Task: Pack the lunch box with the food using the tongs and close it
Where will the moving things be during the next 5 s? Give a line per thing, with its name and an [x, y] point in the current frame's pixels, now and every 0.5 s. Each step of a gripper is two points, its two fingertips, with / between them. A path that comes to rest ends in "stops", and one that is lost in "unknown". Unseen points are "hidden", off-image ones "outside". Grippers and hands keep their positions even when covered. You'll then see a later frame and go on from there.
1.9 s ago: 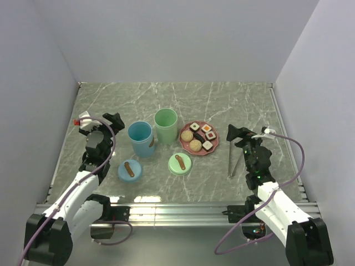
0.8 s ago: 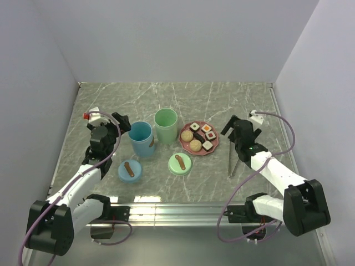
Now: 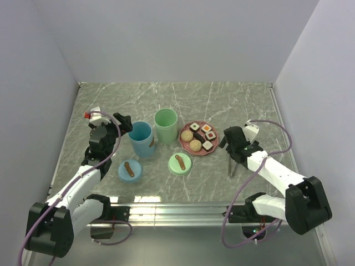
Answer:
metal tongs: [235, 157] [235, 157] [235, 157] [232, 151] [231, 146] [228, 129] [227, 125] [227, 125] [226, 124] [224, 124] [223, 124]
robot's right gripper: [226, 144]/[242, 152] [224, 154]/[240, 161] [225, 152]/[241, 160] [226, 138]/[240, 145] [226, 137]/[239, 142] [224, 116]/[236, 121] [222, 121]/[235, 127] [219, 123]/[232, 128] [221, 124]/[231, 127] [226, 126]/[227, 126] [222, 122]/[224, 123]

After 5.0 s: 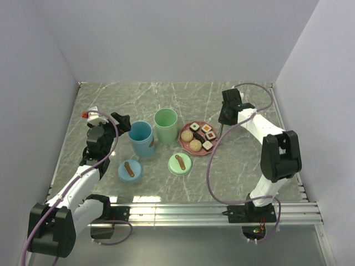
metal tongs: [222, 124] [213, 133] [209, 137] [207, 140] [208, 139] [207, 142] [205, 147] [201, 146] [198, 144] stops
robot's right gripper: [222, 122]/[223, 123] [211, 134]/[213, 134] [205, 137]/[209, 137] [204, 141]/[209, 141] [204, 141]/[210, 141] [204, 147]/[210, 147] [203, 152]/[209, 151] [198, 151]/[204, 151] [195, 147]/[201, 146] [197, 143]/[204, 143] [194, 147]/[201, 146]

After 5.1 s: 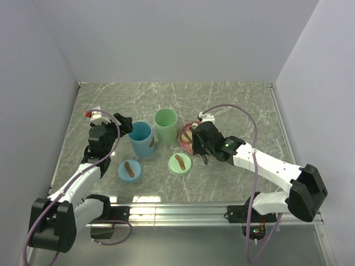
metal tongs: [196, 143] [195, 146] [196, 148] [196, 145] [196, 135] [191, 127] [181, 130] [180, 129] [180, 128] [188, 126] [200, 129]
round tan bun: [187, 136] [187, 136] [187, 136] [188, 131] [188, 120] [181, 110] [169, 116] [167, 123] [166, 127] hidden hidden
robot's right gripper: [193, 147]/[200, 146] [192, 150]/[200, 149] [194, 152]/[198, 152] [196, 150]/[199, 149] [196, 138]/[199, 138] [188, 130]/[191, 129] [178, 135]/[181, 134] [177, 133]/[181, 131] [176, 133]/[182, 131] [183, 125]/[191, 123] [199, 132]/[208, 131]

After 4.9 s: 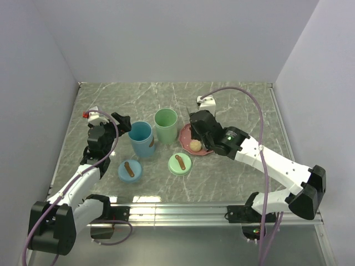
metal tongs: [200, 128] [202, 133] [202, 138] [201, 139] [201, 140] [201, 135] [196, 128] [187, 121] [182, 125] [183, 124] [195, 128]
sushi roll with dark green centre: [195, 127] [195, 127] [195, 127] [195, 127] [195, 127] [194, 123] [187, 113] [177, 106] [171, 111] hidden hidden
robot's right gripper: [194, 128]/[203, 126] [200, 136]/[209, 135] [198, 138]/[207, 137] [197, 140]/[206, 139] [198, 142]/[205, 141] [200, 136]/[206, 135] [198, 130]/[204, 129] [184, 123]/[190, 121] [178, 129]/[186, 126] [178, 129]/[187, 125] [190, 130]/[199, 128]

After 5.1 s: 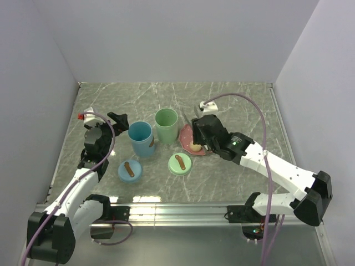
metal tongs: [198, 130] [212, 141] [211, 141] [210, 142] [209, 143] [206, 131] [198, 126] [182, 127] [166, 138] [161, 138] [160, 137]
sushi roll with orange centre: hidden [206, 129] [206, 129] [206, 129] hidden [201, 119] [190, 112] [170, 113] [150, 124] [145, 127] hidden
robot's right gripper: [194, 133]/[204, 132] [208, 142]/[218, 142] [208, 142]/[217, 143] [206, 144]/[215, 144] [207, 145]/[214, 145] [205, 134]/[211, 133] [195, 127]/[201, 126] [179, 131]/[185, 128] [164, 142]/[170, 138] [158, 143]/[166, 138] [156, 142]/[165, 135]

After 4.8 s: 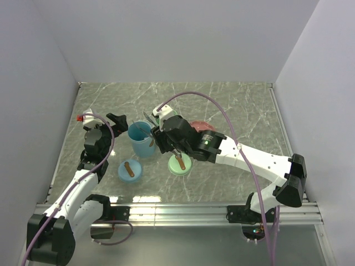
metal tongs: [159, 136] [168, 138] [198, 143] [204, 156] [204, 160] [204, 159] [203, 148] [185, 129] [165, 130] [156, 139] [156, 142]
round tan bun: hidden hidden hidden [195, 145] [195, 144] [195, 141] [194, 128] [173, 108] [148, 111] [137, 121] [139, 131]
robot's right gripper: [156, 142]/[164, 136] [164, 142]/[173, 136] [193, 147]/[203, 145] [200, 159]/[209, 158] [200, 164]/[209, 163] [202, 163]/[205, 162] [202, 151]/[205, 150] [188, 126]/[191, 126] [163, 133]/[165, 132] [154, 143]/[157, 141] [155, 145]/[158, 143]

